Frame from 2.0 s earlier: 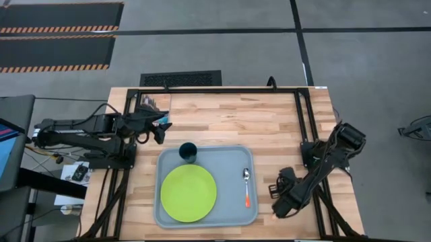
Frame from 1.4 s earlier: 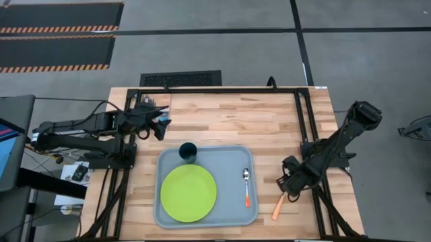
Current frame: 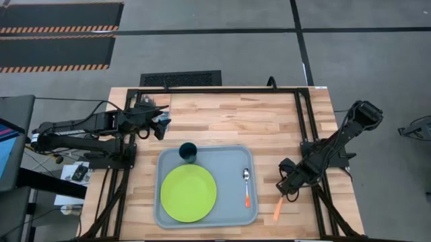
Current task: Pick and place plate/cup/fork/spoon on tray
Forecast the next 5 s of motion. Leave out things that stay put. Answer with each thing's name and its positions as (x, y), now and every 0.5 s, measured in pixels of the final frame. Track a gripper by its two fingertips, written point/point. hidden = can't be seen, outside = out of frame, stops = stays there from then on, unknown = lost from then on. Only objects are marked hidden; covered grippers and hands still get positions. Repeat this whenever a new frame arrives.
fork with orange handle: (281, 199) (282, 198) (279, 203) (279, 203) (285, 204) (301, 207) (296, 200) (294, 197) (294, 196) (294, 197) (280, 195)
robot's right gripper: (285, 187)/(290, 183) (288, 185)/(289, 185) (288, 184)/(288, 184) (285, 188)/(290, 183) (284, 187)/(287, 184) (284, 186)/(284, 186) (280, 180)/(280, 180) (277, 175)/(278, 173) (286, 190)/(294, 185) (288, 195)/(293, 192) (286, 191)/(287, 190)

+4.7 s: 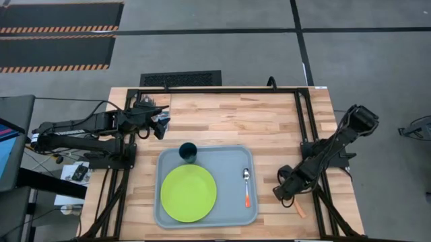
fork with orange handle: (294, 198) (271, 193) (248, 188) (234, 187) (236, 189) (236, 189) (237, 188) stops
robot's right gripper: (290, 194)/(291, 194) (275, 187)/(275, 187) (240, 176)/(241, 176) (232, 186)/(233, 186) (234, 186)/(236, 186) (234, 185)/(237, 185) (234, 185)/(237, 185) (231, 183)/(238, 181) (221, 170)/(225, 168) (223, 169)/(227, 168) (225, 169)/(228, 168)

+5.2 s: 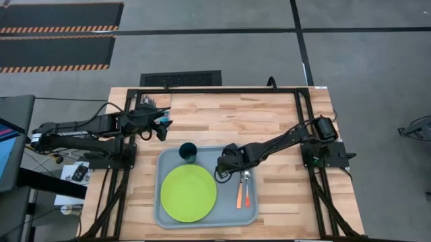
robot's left gripper: (165, 114)/(173, 121) (166, 114)/(173, 121) (166, 114)/(173, 121) (166, 114)/(173, 121) (166, 114)/(173, 121) (166, 113)/(173, 120) (166, 113)/(173, 120) (167, 105)/(173, 113) (173, 109)/(173, 120) (160, 111)/(161, 121) (166, 122)/(166, 130)
robot's right gripper: (227, 168)/(230, 167) (248, 161)/(250, 159) (249, 163)/(250, 163) (246, 164)/(247, 164) (247, 164)/(247, 163) (243, 165)/(244, 164) (239, 161)/(240, 160) (258, 108)/(258, 107) (264, 114)/(265, 113) (257, 119)/(258, 119) (257, 124)/(257, 123)

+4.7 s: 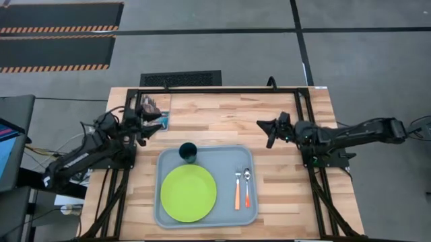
robot's left gripper: (161, 115)/(162, 124) (165, 125)/(163, 135) (166, 125)/(165, 135) (168, 124)/(169, 133) stops
robot's right gripper: (256, 122)/(257, 121) (259, 119)/(259, 118) (278, 117)/(278, 117) (273, 124)/(273, 123) stops

